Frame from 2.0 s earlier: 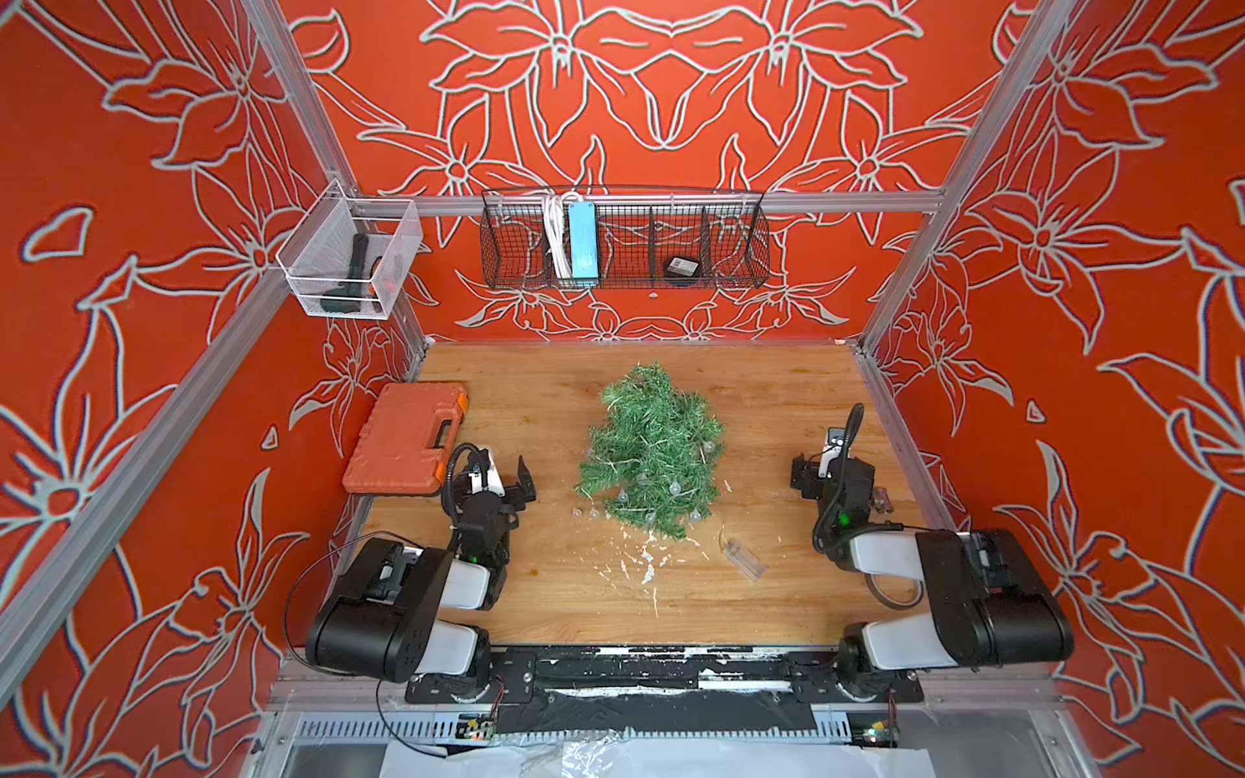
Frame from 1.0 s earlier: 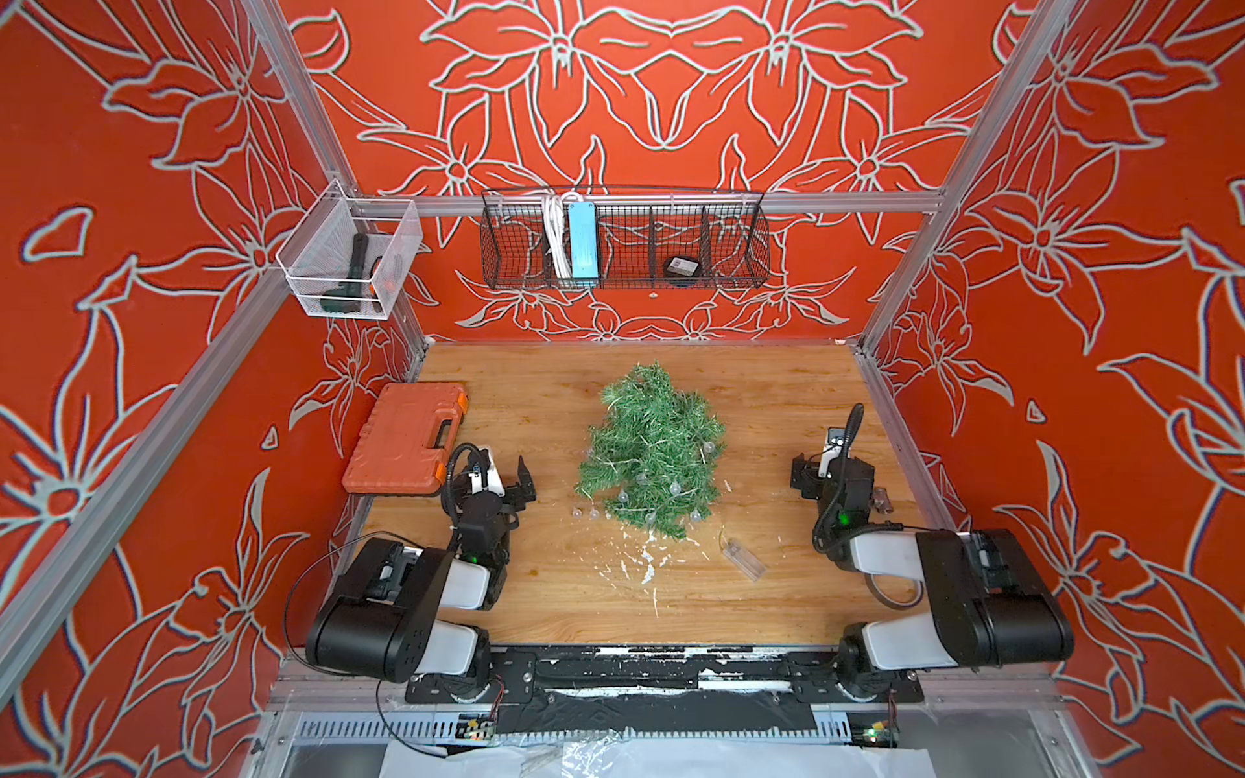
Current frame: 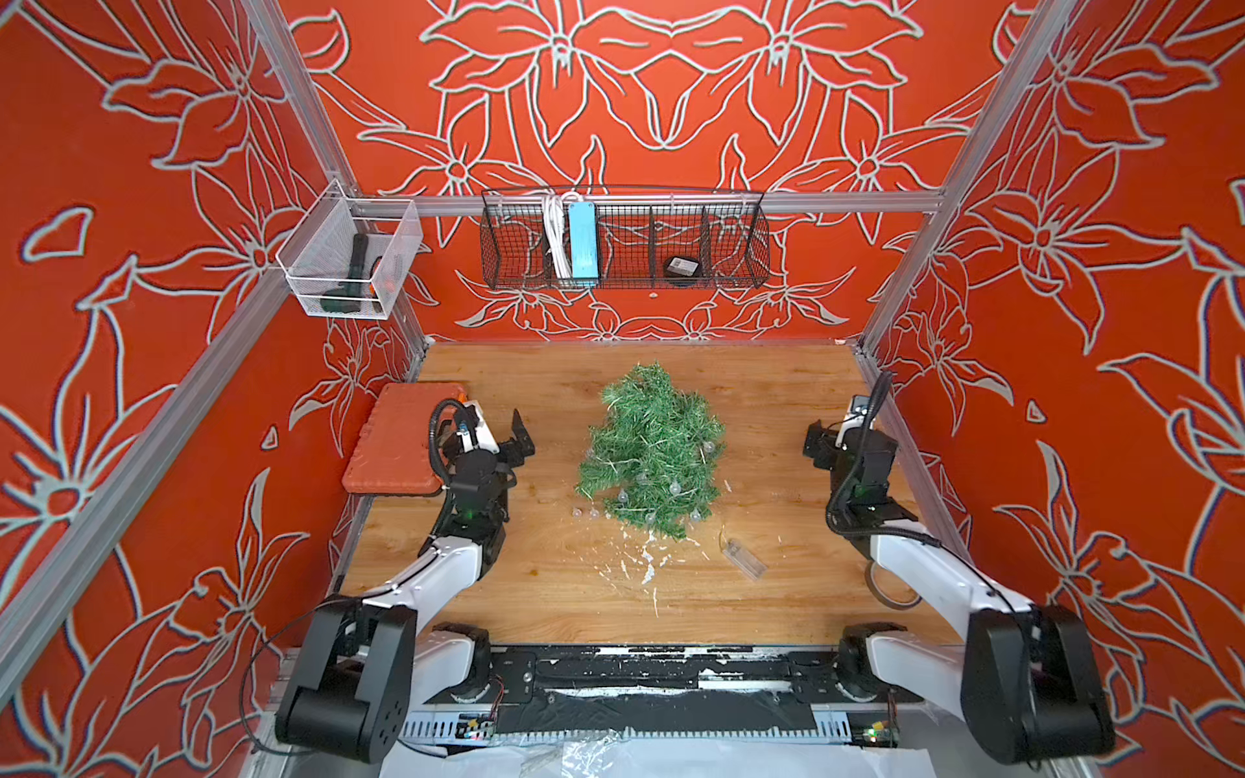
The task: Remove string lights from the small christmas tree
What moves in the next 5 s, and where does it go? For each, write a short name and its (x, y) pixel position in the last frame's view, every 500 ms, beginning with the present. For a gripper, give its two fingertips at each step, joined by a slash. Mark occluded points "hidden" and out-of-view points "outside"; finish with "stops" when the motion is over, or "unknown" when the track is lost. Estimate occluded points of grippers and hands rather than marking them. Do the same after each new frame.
string lights with clear bulbs: (663, 482) (663, 482) (663, 482) (663, 482) (663, 482) (663, 482) (664, 481) (667, 474) (665, 460) (656, 448) (652, 444)
robot's left gripper: (466, 424)/(515, 412) (467, 418)/(494, 386) (539, 417)/(575, 404) (552, 433)/(587, 425) (560, 438)/(592, 431) (562, 438)/(594, 433) (564, 440)/(596, 435) (566, 417)/(598, 415) (566, 387)/(603, 387) (582, 349)/(621, 347) (610, 327)/(637, 328)
robot's right gripper: (821, 423)/(875, 433) (810, 432)/(849, 459) (746, 488)/(773, 484) (706, 484)/(723, 474) (697, 468)/(711, 460) (697, 466)/(705, 461) (704, 453)/(705, 453) (724, 403)/(725, 403) (696, 334)/(697, 333) (652, 288)/(654, 287) (632, 285)/(633, 285)

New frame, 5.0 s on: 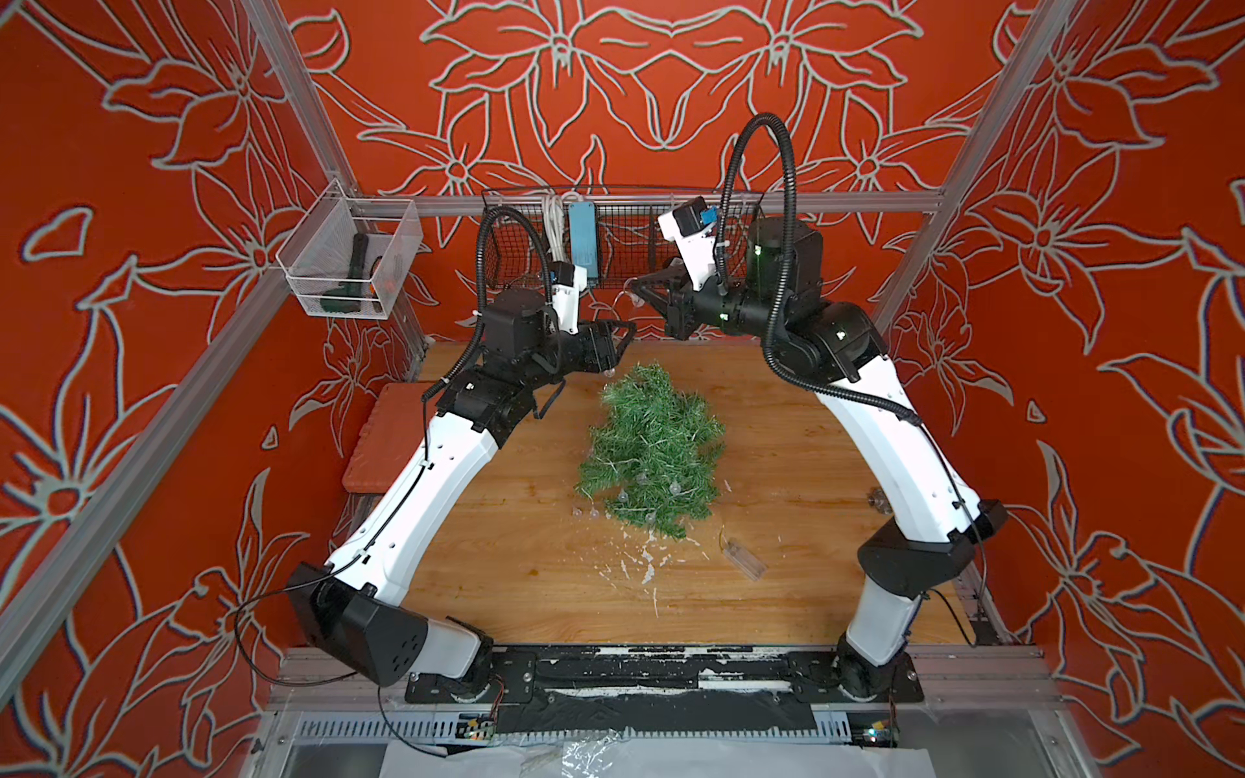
string lights with clear bulbs: (652, 443) (647, 444) (632, 456) (626, 462) (626, 463) (621, 453) (630, 445) (667, 428) (676, 408) (669, 395) (641, 414)
robot's left gripper: (610, 327)/(635, 327) (599, 315)/(601, 315) (550, 311)/(551, 311) (556, 325)/(557, 325) (557, 330)/(558, 330) (562, 312)/(562, 312) (575, 296)/(575, 296) (638, 268)/(639, 268) (651, 247)/(652, 247) (583, 232)/(584, 232) (559, 286)/(565, 282)
robot's right gripper: (632, 286)/(633, 285) (630, 291)/(631, 290) (650, 319)/(669, 298) (637, 462)/(657, 421) (602, 478)/(625, 432) (613, 467)/(616, 461) (655, 445)/(656, 443) (713, 403)/(715, 402) (762, 325)/(764, 324) (700, 254)/(701, 253) (608, 260)/(609, 259)

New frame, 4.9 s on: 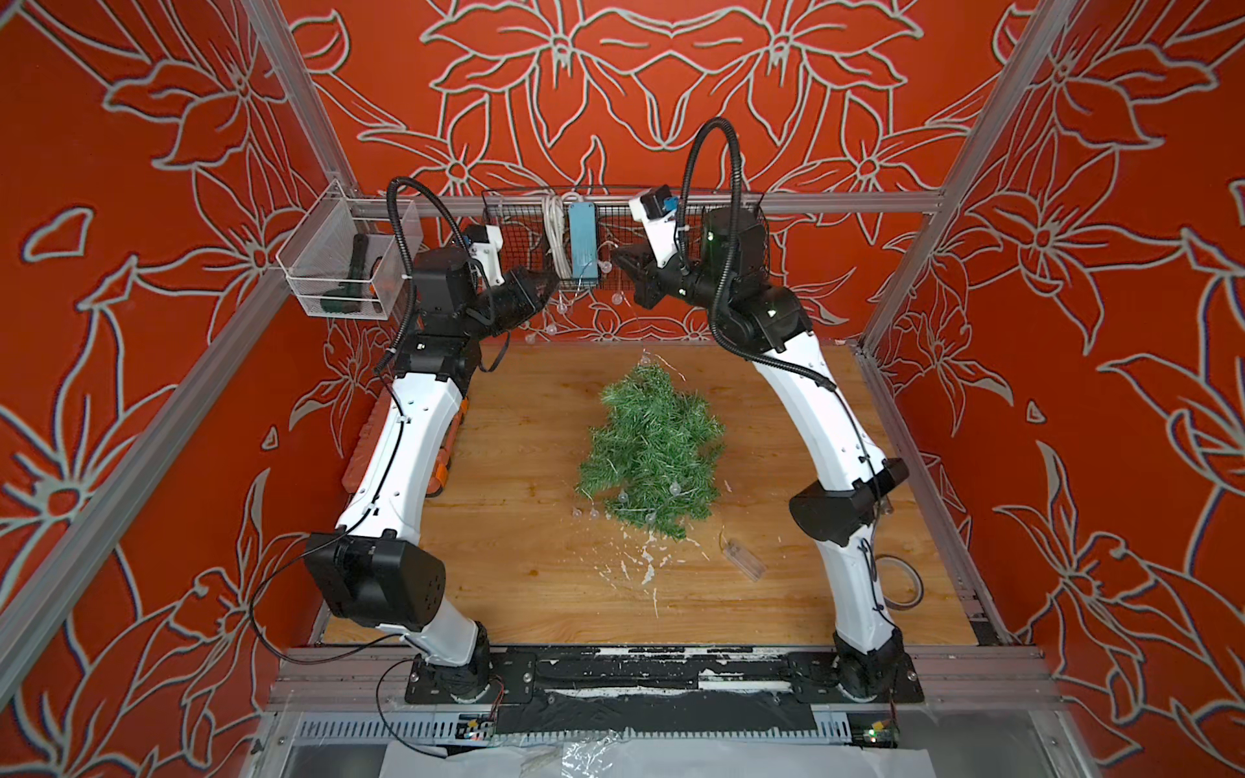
string lights with clear bulbs: (640, 412) (645, 426) (647, 431) (644, 434) (641, 435) (634, 432) (587, 443) (568, 441) (551, 447) (540, 449) (535, 455)
robot's left gripper: (555, 278)/(558, 275) (589, 335)/(599, 326) (613, 331)/(626, 326) (611, 321)/(620, 318) (606, 318)/(614, 314) (576, 305)/(576, 305) (479, 298)/(480, 297) (444, 285)/(445, 285) (421, 258)/(422, 257) (406, 246)/(407, 245) (397, 228)/(398, 227)
robot's right gripper: (614, 252)/(615, 251) (598, 270)/(598, 269) (594, 272)/(595, 272) (585, 295)/(586, 295) (584, 295)/(585, 294) (582, 295)/(593, 286) (631, 267)/(652, 252) (625, 354)/(647, 326) (564, 477)/(587, 432) (533, 484)/(557, 440) (519, 465)/(540, 428)

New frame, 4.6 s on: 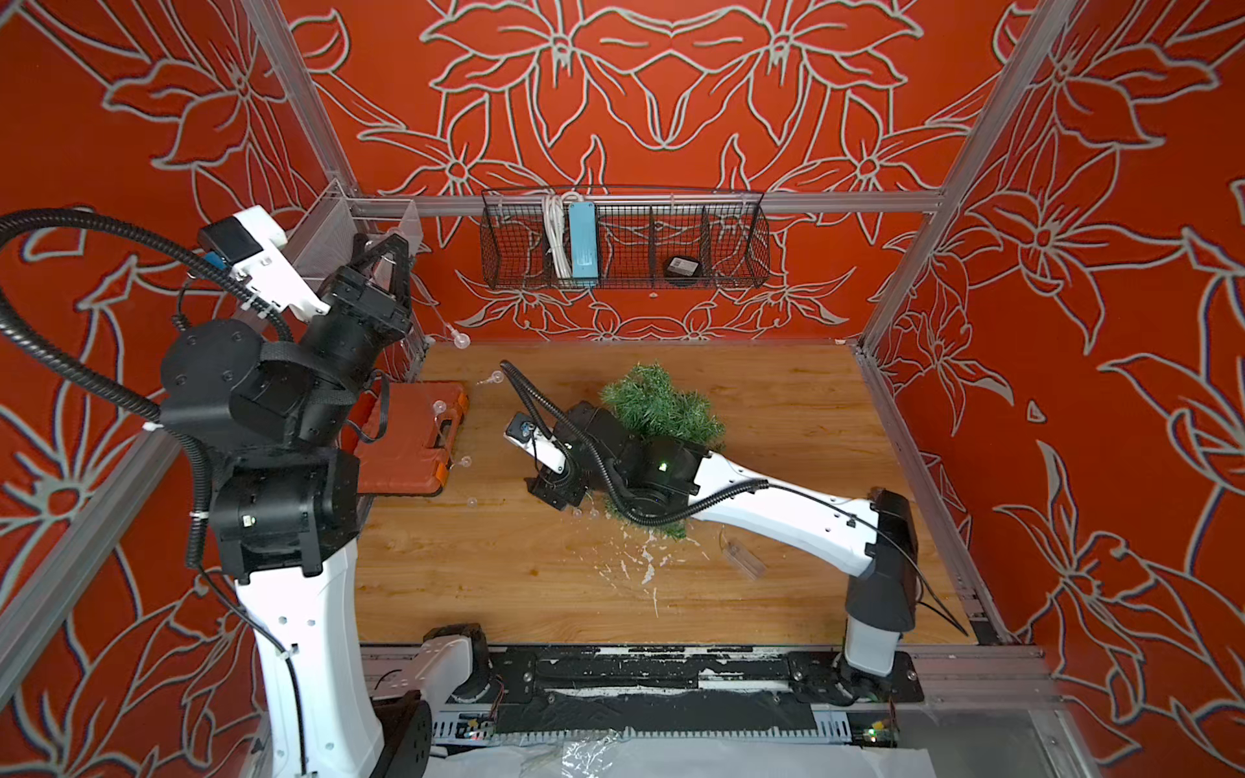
string lights with clear bulbs: (539, 449) (535, 457) (535, 459) (556, 437) (591, 422) (644, 393) (657, 379) (656, 376) (641, 385) (619, 400) (621, 409)
robot's left gripper: (401, 240)/(402, 239) (396, 226)/(397, 225) (408, 233)/(408, 233) (423, 236)/(425, 236) (452, 236)/(453, 236) (503, 233)/(504, 232) (515, 224)/(516, 223) (525, 223)/(526, 222) (523, 266)/(523, 266) (525, 311)/(550, 291) (586, 319)/(608, 309)
robot's right gripper: (527, 479)/(551, 434) (519, 460)/(535, 432) (534, 493)/(534, 492) (625, 485)/(626, 483) (722, 412)/(724, 410) (823, 355)/(825, 354) (892, 297)/(895, 296) (848, 248)/(851, 248) (726, 237)/(728, 236) (642, 280)/(643, 279) (615, 287)/(616, 286)

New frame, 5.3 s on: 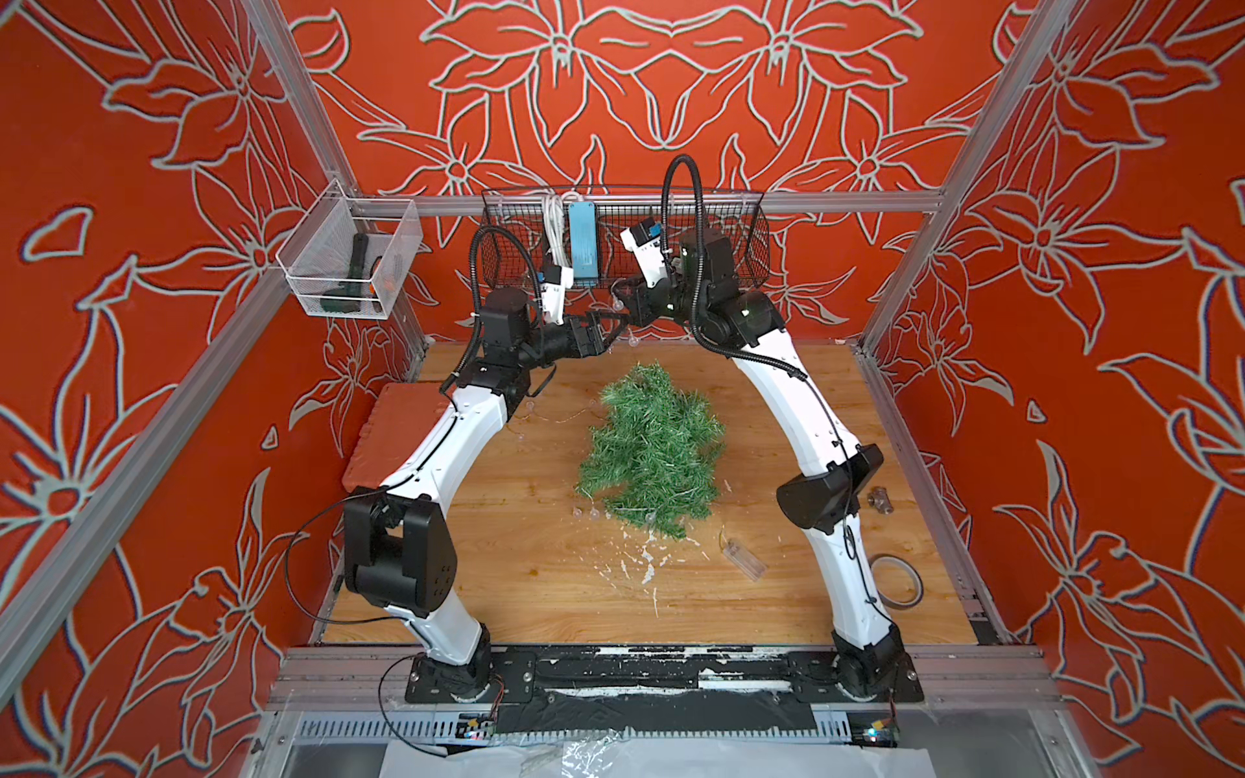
string lights with clear bulbs: (624, 414) (617, 418) (610, 418) (586, 415) (559, 412) (549, 415) (552, 418) (551, 416) (547, 414) (550, 423) (557, 435)
robot's left gripper: (600, 321)/(626, 319) (608, 321)/(618, 321) (590, 312)/(591, 312) (501, 295)/(502, 294) (438, 268)/(440, 267) (411, 287)/(412, 286) (425, 281)/(427, 280) (430, 283)/(431, 282) (427, 282)/(428, 281) (450, 323)/(451, 323) (449, 354)/(469, 339)
robot's right gripper: (609, 289)/(610, 289) (592, 298)/(593, 298) (591, 298)/(607, 290) (647, 259)/(677, 247) (682, 290)/(712, 275) (665, 327)/(696, 301) (559, 358)/(592, 320) (545, 369)/(576, 332) (542, 362)/(550, 352) (513, 355)/(514, 354) (500, 347)/(501, 346)

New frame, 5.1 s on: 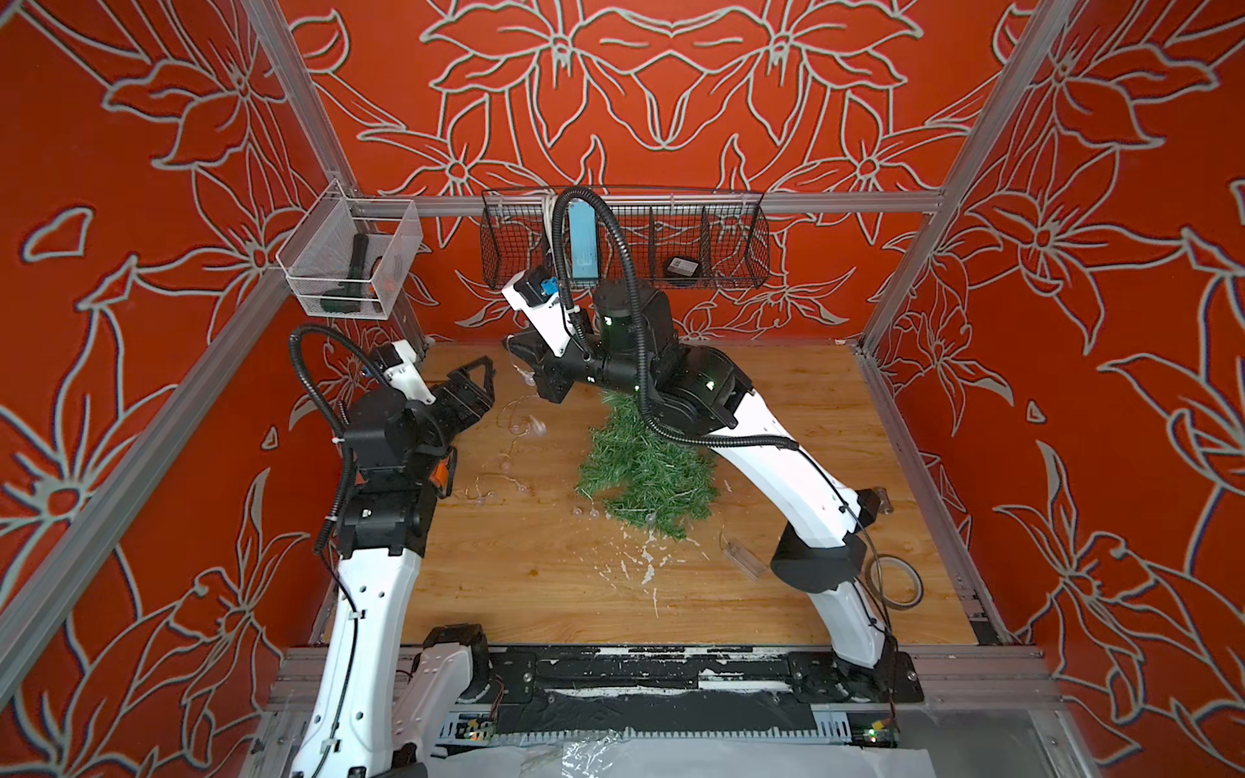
string lights with clear bulbs: (562, 440) (578, 460) (578, 463) (576, 465) (576, 465) (576, 463) (571, 451) (563, 437) (557, 432) (551, 430) (541, 418)
robot's left gripper: (463, 378)/(489, 360) (513, 401)/(530, 393) (553, 400)/(570, 401) (557, 380)/(573, 376) (558, 365)/(562, 364) (549, 348)/(553, 346) (540, 318)/(544, 315) (487, 301)/(490, 297) (446, 305)/(450, 301) (413, 301)/(416, 295) (376, 250)/(380, 244)
robot's right gripper: (505, 342)/(506, 341) (526, 320)/(528, 319) (526, 322)/(527, 321) (516, 346)/(517, 345) (515, 355)/(516, 354) (515, 356)/(539, 337) (553, 393)/(573, 366) (609, 422)/(627, 395) (627, 415)/(650, 386) (635, 402)/(665, 374) (641, 401)/(672, 371)

